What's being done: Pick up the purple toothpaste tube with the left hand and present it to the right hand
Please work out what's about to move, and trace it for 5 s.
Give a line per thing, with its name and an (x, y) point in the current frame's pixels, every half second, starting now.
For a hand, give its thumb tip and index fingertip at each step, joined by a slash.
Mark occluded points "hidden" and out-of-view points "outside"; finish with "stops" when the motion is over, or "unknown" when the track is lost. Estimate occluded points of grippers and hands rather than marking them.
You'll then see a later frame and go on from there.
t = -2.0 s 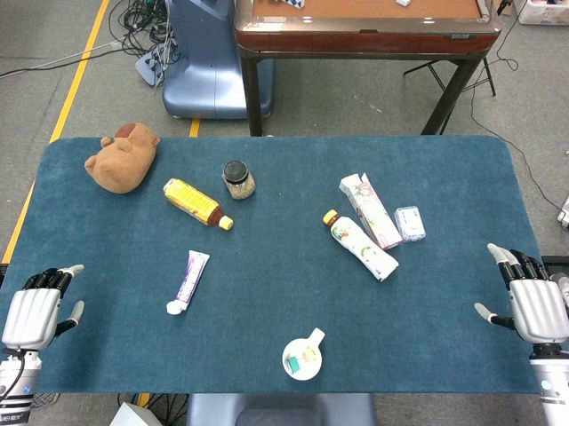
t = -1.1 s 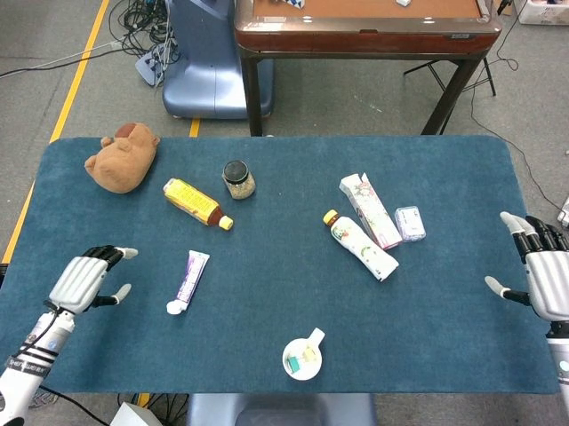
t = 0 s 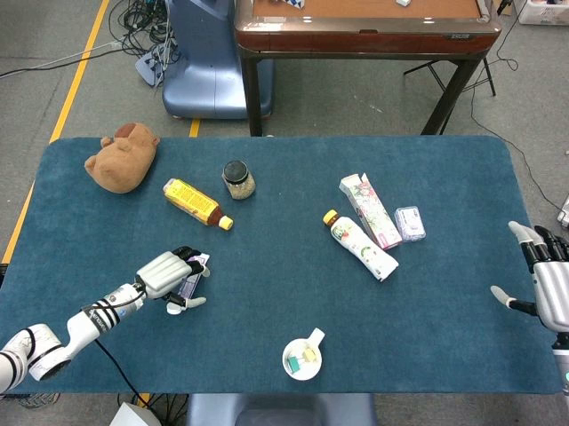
purple toothpaste tube: (188, 282) (186, 283) (171, 281) (162, 279) (162, 279) (157, 286) stops
left robot hand: (204, 300)/(207, 273) (201, 299)/(203, 274) (175, 292)/(175, 266) (146, 288)/(149, 257) (167, 289)/(171, 261) (157, 299)/(156, 273) (149, 302)/(151, 275) (148, 300)/(158, 271) (149, 300)/(158, 274) (151, 297)/(158, 275) (154, 296)/(158, 275)
right robot hand: (493, 288)/(510, 224) (496, 288)/(514, 224) (493, 288)/(510, 223) (491, 289)/(509, 225) (498, 292)/(519, 228) (493, 291)/(514, 227) (495, 293)/(516, 229) (498, 296)/(521, 232) (501, 298)/(524, 234) stops

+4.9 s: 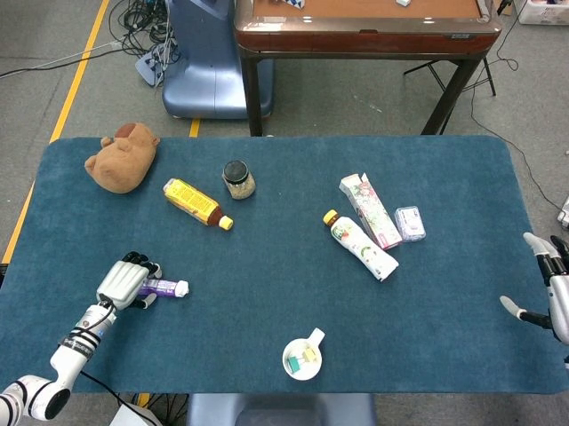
purple toothpaste tube: (156, 288) (156, 288) (157, 288) (162, 284) (187, 271) (218, 264) (241, 266) (248, 268) (249, 267) (247, 264) (243, 263)
left robot hand: (154, 296)/(158, 275) (152, 296)/(158, 277) (153, 296)/(158, 277) (157, 292)/(158, 277) (181, 279)/(182, 264) (212, 272)/(214, 258) (234, 273)/(237, 259) (242, 275)/(244, 260) (242, 274)/(244, 259) (238, 272)/(240, 258) (235, 270)/(236, 256)
right robot hand: (502, 298)/(525, 234) (501, 299)/(524, 234) (501, 299)/(524, 235) (496, 297)/(517, 232) (446, 294)/(448, 232) (373, 300)/(361, 229) (317, 308)/(297, 233) (297, 310)/(275, 240) (298, 306)/(277, 239) (300, 304)/(283, 237) (293, 308)/(279, 235)

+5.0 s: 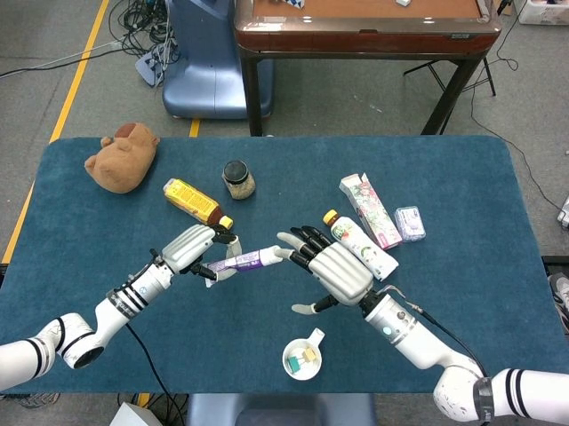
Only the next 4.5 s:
purple toothpaste tube: (243, 263) (250, 265) (257, 267) (259, 270) (257, 264) (257, 260) (257, 258) (252, 261) (241, 270) (225, 276)
left robot hand: (235, 270)/(236, 256) (241, 274)/(243, 259) (249, 276)/(251, 261) (254, 275)/(256, 261) (253, 270)/(254, 256) (251, 266)/(252, 250) (251, 264)/(251, 249) (246, 267)/(247, 253) (237, 276)/(238, 262) (220, 271)/(236, 248)
right robot hand: (293, 308)/(279, 235) (276, 302)/(261, 229) (252, 288)/(241, 218) (242, 287)/(230, 220) (248, 283)/(237, 212) (260, 276)/(248, 208) (270, 270)/(255, 202) (281, 270)/(265, 198) (303, 266)/(296, 193) (333, 265)/(332, 195)

